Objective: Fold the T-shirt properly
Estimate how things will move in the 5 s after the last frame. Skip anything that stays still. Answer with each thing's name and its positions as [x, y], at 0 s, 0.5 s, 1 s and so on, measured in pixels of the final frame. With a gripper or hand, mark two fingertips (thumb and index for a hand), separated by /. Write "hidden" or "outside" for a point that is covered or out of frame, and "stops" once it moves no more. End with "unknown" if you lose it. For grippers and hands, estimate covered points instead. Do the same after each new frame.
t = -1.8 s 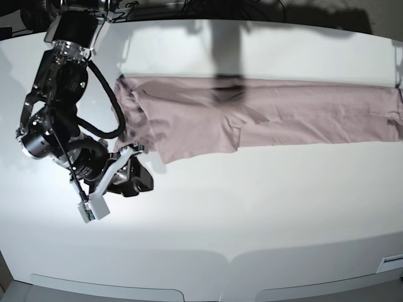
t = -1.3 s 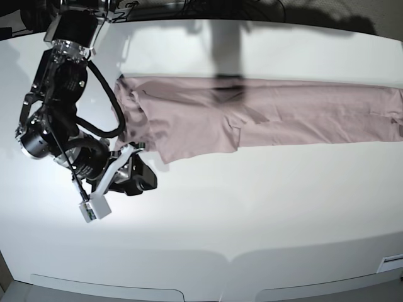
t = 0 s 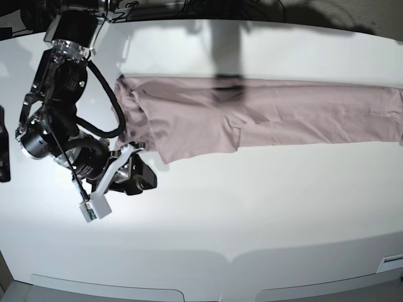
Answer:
hand on the left: outside outside outside outside outside [0, 117]/[15, 101] [0, 102]/[23, 83] [0, 99]/[21, 80] [0, 97]/[12, 80] outside outside
robot's left gripper: outside outside outside/[392, 169] outside/[393, 171] outside/[399, 136] outside outside outside/[393, 116] outside/[390, 116] [396, 115]/[385, 122] [391, 118]/[390, 119]
robot's right gripper: [150, 188]/[138, 195] [149, 186]/[138, 193] [151, 177]/[140, 184] [184, 125]/[172, 134] [184, 123]/[172, 132] [188, 121]/[176, 130] [187, 119]/[175, 129] [189, 117]/[178, 126] [189, 121]/[177, 132] stops

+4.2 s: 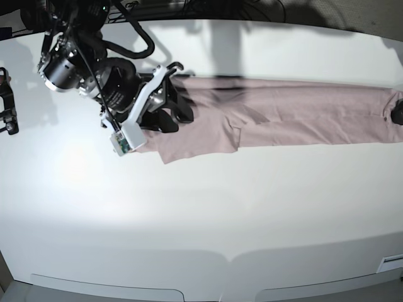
pink T-shirt: [248, 115] [248, 115] [247, 116] [242, 116] [236, 117] [230, 118] [226, 118] stops
robot's left gripper: [402, 110]/[389, 115] [396, 116]/[386, 122] [388, 122]/[387, 123] [386, 134]/[385, 134] [353, 133]/[351, 132] [326, 125]/[324, 124] [303, 123]/[301, 122] [302, 123]/[294, 120] [297, 130]/[284, 124] [344, 172]/[325, 161] [346, 181]/[325, 169]
robot's right gripper: [189, 121]/[177, 132] [189, 121]/[177, 132] [189, 121]/[177, 132] [189, 122]/[177, 133] [189, 128]/[176, 139] [189, 128]/[176, 139] [189, 128]/[176, 139] [189, 128]/[176, 139] [189, 128]/[176, 139] [172, 137]/[158, 147] [107, 123]/[85, 127]

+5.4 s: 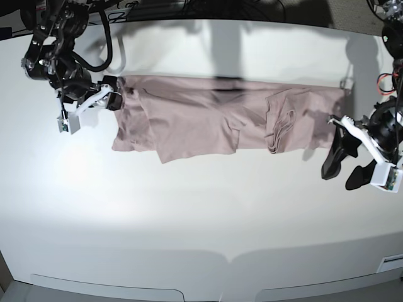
pink T-shirt: [225, 117] [226, 117] [226, 117] [226, 118] [227, 122] [229, 126] [228, 128] [231, 133] [242, 134] [268, 133] [275, 133]
robot's left gripper: [340, 182]/[320, 169] [340, 181]/[319, 169] [340, 181]/[319, 169] [328, 144]/[310, 131] [332, 129]/[315, 123] [280, 124]/[262, 115] [282, 126]/[264, 118] [268, 132]/[251, 122] [308, 154]/[288, 140] [343, 170]/[322, 158] [357, 173]/[335, 163]
robot's right gripper: [118, 113]/[100, 115] [122, 109]/[105, 109] [144, 114]/[130, 114] [141, 119]/[139, 119] [141, 134]/[140, 134] [140, 140]/[139, 140] [140, 140]/[139, 140] [143, 160]/[141, 160] [180, 168]/[178, 168] [254, 164]/[253, 165] [279, 156]/[277, 158]

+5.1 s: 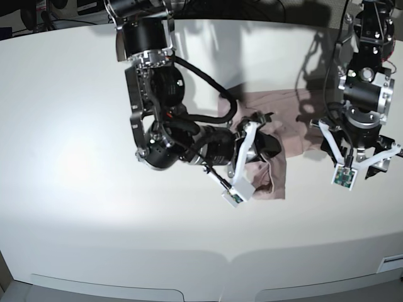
pink T-shirt: [276, 133] [275, 129] [277, 128] [278, 128] [279, 128] [279, 128] [282, 129] [290, 132] [298, 136] [302, 138] [302, 138]
robot's left gripper: [357, 173]/[335, 163] [357, 173]/[335, 163] [357, 173]/[335, 163] [357, 173]/[335, 163] [359, 174]/[337, 164] [375, 196]/[351, 192] [278, 141]/[255, 134] [293, 121]/[271, 113] [319, 120]/[299, 116] [350, 156]/[331, 152] [333, 139]/[312, 136]
robot's right gripper: [280, 157]/[278, 159] [295, 134]/[293, 135] [317, 132]/[316, 134] [330, 121]/[320, 132] [342, 110]/[334, 123] [319, 169]/[309, 184] [261, 206]/[248, 214] [261, 199]/[248, 208] [261, 199]/[248, 207] [261, 167]/[250, 175] [273, 180]/[262, 189]

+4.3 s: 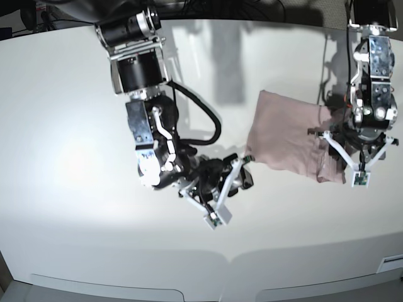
pink T-shirt: [302, 138] [302, 138] [302, 138] [307, 136] [315, 135] [318, 133] [318, 131] [319, 129] [318, 133] stops
robot's left gripper: [352, 157]/[332, 154] [357, 174]/[335, 171] [330, 130]/[310, 129] [323, 121]/[304, 118] [337, 132]/[318, 128] [357, 160]/[338, 155] [352, 160]/[333, 156] [323, 165]/[304, 161] [324, 162]/[306, 160] [331, 212]/[312, 210] [355, 212]/[332, 209]
robot's right gripper: [263, 189]/[251, 197] [269, 174]/[257, 182] [272, 178]/[261, 186] [272, 145]/[262, 153] [290, 114]/[282, 124] [301, 93]/[293, 103] [274, 165]/[263, 175] [233, 195]/[220, 200] [236, 194]/[223, 200] [215, 218]/[202, 225] [192, 191]/[178, 201]

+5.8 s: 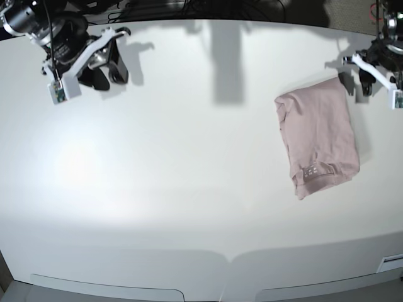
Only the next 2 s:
robot's left gripper: [381, 96]/[360, 93] [385, 27]/[364, 20] outside outside outside
robot's right gripper: [127, 83]/[111, 93] [127, 6]/[113, 15] outside outside outside

